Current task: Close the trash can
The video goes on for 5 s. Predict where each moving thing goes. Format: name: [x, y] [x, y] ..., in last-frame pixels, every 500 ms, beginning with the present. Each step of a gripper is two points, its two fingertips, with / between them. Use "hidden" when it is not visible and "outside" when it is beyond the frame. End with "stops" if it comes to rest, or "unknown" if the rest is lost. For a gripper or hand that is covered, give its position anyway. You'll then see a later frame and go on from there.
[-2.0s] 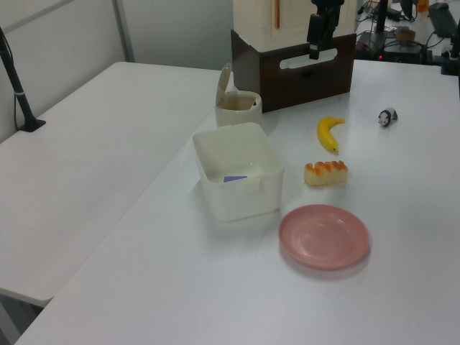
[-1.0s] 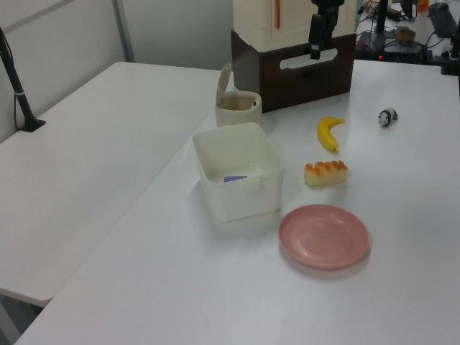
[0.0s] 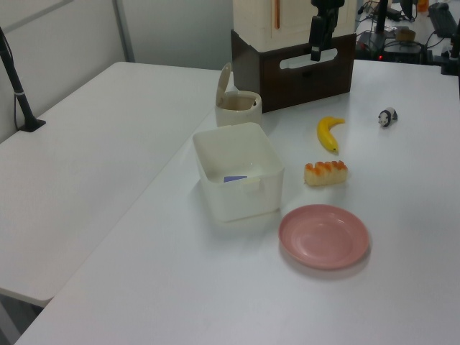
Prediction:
gripper: [325, 49]/[315, 60] [324, 51]/[315, 61] [297, 57]/[296, 57] [254, 45]/[253, 46] [241, 47]/[241, 47] [224, 60]/[224, 60] [219, 65]/[218, 66] [223, 63]/[223, 63] [224, 63]/[224, 63] [233, 83]/[233, 83] [236, 85]/[235, 85]

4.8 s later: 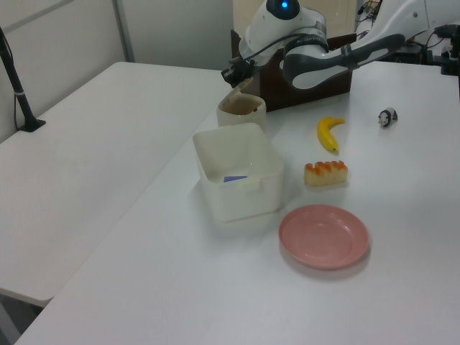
gripper: [233, 85]/[233, 85] [244, 91]/[244, 91] [248, 95]/[247, 95] [251, 102]/[251, 102] [252, 103]/[252, 103] [253, 104]/[252, 104] [255, 104]/[255, 104] [256, 104]/[256, 105] [258, 104]/[257, 104] [258, 104]/[258, 104] [260, 98]/[260, 99]

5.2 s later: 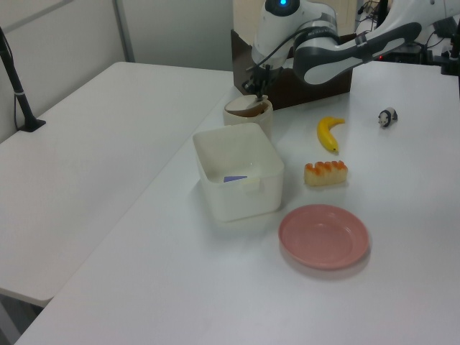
gripper: [259, 94]/[258, 95] [256, 92]/[256, 92] [252, 95]/[252, 95] [250, 95]/[250, 95] [254, 90]/[254, 90] [258, 96]/[257, 96] [263, 107]/[263, 107] [263, 107]/[263, 107] [255, 80]/[255, 80] [257, 66]/[257, 66] [293, 59]/[293, 59]

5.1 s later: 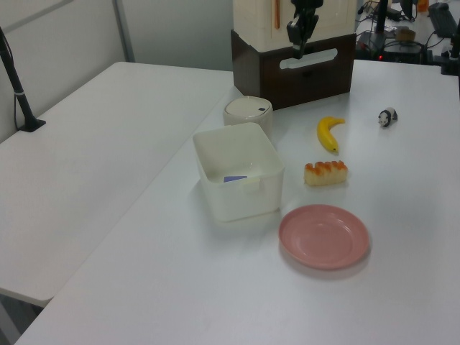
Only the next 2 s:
gripper: [298, 58]/[297, 58] [307, 54]/[298, 59] [312, 46]/[301, 56] [314, 43]/[303, 56] [320, 45]/[310, 58]

